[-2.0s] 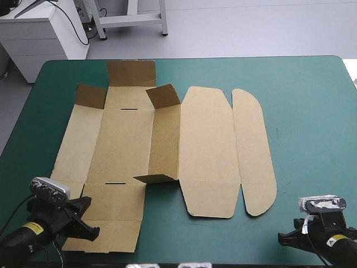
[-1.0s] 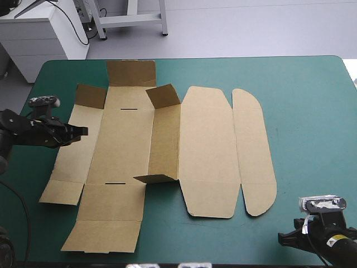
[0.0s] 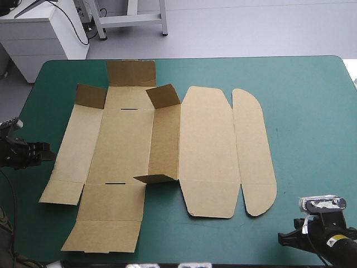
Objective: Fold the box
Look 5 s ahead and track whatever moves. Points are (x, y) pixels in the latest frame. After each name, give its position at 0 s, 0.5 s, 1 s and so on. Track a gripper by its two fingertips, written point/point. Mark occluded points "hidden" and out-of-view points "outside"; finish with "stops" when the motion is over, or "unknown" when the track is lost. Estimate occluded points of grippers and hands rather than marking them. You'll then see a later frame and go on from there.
brown cardboard box: (160, 156) (160, 155) (163, 156) (174, 158) (185, 160) (194, 166) (207, 171) (224, 174) (228, 176) (232, 178) (233, 176)
left gripper: (56, 155)/(55, 159) (72, 156)/(70, 160) (88, 155)/(85, 158) (101, 138)/(98, 138) (113, 120)/(111, 118) (142, 105)/(140, 102) (172, 97)/(172, 93) (192, 103)/(192, 98) (199, 111)/(199, 106) (205, 114)/(205, 109) (208, 112)/(208, 107)
right gripper: (295, 224)/(297, 220) (295, 224)/(297, 220) (295, 224)/(297, 220) (295, 224)/(297, 220) (295, 224)/(297, 220) (295, 224)/(297, 220) (295, 224)/(297, 220) (294, 223)/(297, 218) (294, 218)/(296, 213) (300, 202)/(303, 198) (313, 135)/(315, 131)

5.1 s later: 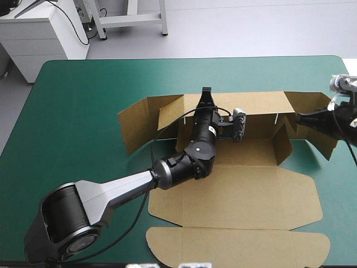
right gripper: (316, 114)/(319, 111) (311, 105)/(314, 102) (305, 96)/(309, 94) (302, 93)/(305, 91) (301, 101)/(305, 99) (305, 107)/(309, 106) (308, 107)/(312, 105) (302, 100)/(306, 99) (301, 114)/(304, 113) (296, 137)/(299, 136) (288, 152)/(291, 150)

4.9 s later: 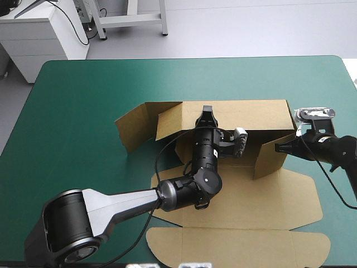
brown cardboard box: (227, 180) (226, 180) (226, 180) (226, 180) (226, 179) (225, 178) (224, 176) (224, 172) (223, 154) (223, 156) (223, 167)
left gripper: (208, 118)/(208, 112) (207, 118)/(207, 113) (206, 118)/(206, 113) (207, 118)/(207, 112) (207, 118)/(207, 112) (208, 117)/(207, 111) (209, 124)/(210, 106) (215, 129)/(218, 109) (218, 129)/(227, 110) (184, 104)/(197, 81) (96, 64)/(128, 76)
right gripper: (290, 151)/(293, 149) (281, 157)/(285, 152) (280, 161)/(285, 149) (276, 150)/(284, 143) (274, 144)/(282, 141) (273, 143)/(280, 142) (274, 142)/(281, 141) (277, 136)/(283, 135) (275, 119)/(281, 119) (276, 117)/(282, 118) (277, 123)/(283, 123)

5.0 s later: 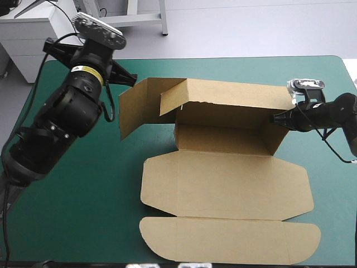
brown cardboard box: (223, 167) (219, 175) (207, 182) (202, 165) (209, 166) (216, 174) (218, 180) (217, 179) (215, 176) (212, 173) (211, 169)
left gripper: (93, 62)/(126, 75) (68, 75)/(71, 79) (61, 97)/(61, 100) (62, 96)/(62, 100) (62, 96)/(62, 100) (62, 97)/(62, 101) (62, 100)/(63, 104) (63, 103)/(63, 107) (64, 106)/(64, 110) (66, 108)/(66, 112) (66, 109)/(66, 113)
right gripper: (277, 123)/(283, 123) (279, 129)/(286, 130) (256, 134)/(263, 134) (246, 116)/(252, 116) (248, 110)/(255, 110) (256, 114)/(262, 113) (257, 121)/(264, 121) (253, 114)/(259, 114) (249, 104)/(255, 105) (248, 98)/(254, 98) (247, 98)/(254, 97)

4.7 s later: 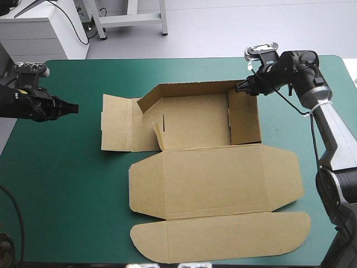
brown cardboard box: (211, 171) (211, 167) (211, 163) (210, 156) (209, 149) (206, 135) (203, 120) (203, 120) (202, 129) (195, 133) (187, 135)
left gripper: (66, 109)/(66, 113) (66, 109)/(66, 113) (66, 109)/(66, 113) (66, 103)/(66, 107) (66, 97)/(66, 101) (69, 88)/(69, 92) (71, 78)/(72, 83) (86, 77)/(87, 82) (105, 82)/(106, 87) (111, 84)/(111, 89) (111, 84)/(111, 89)
right gripper: (247, 95)/(254, 95) (247, 100)/(254, 99) (247, 104)/(253, 102) (249, 99)/(256, 98) (252, 94)/(258, 93) (267, 80)/(273, 80) (281, 67)/(288, 68) (277, 63)/(283, 64) (259, 69)/(266, 69) (241, 73)/(248, 73) (229, 76)/(236, 76)

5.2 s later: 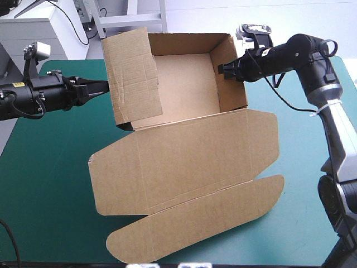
brown cardboard box: (184, 136) (178, 138) (176, 141) (180, 142) (177, 143) (190, 151) (186, 177) (185, 184) stops
left gripper: (110, 84)/(111, 89) (111, 89)/(111, 94) (120, 93)/(120, 99) (130, 102)/(129, 108) (124, 103)/(119, 106) (136, 109)/(130, 109) (142, 123)/(136, 122) (145, 129)/(139, 129) (149, 133)/(140, 132) (155, 130)/(138, 126) (153, 115)/(136, 113)
right gripper: (226, 76)/(233, 76) (217, 79)/(224, 79) (213, 82)/(220, 82) (215, 84)/(222, 84) (216, 86)/(223, 86) (230, 91)/(237, 91) (233, 123)/(239, 123) (233, 134)/(239, 134) (232, 139)/(240, 139) (228, 139)/(244, 137) (222, 130)/(243, 128)

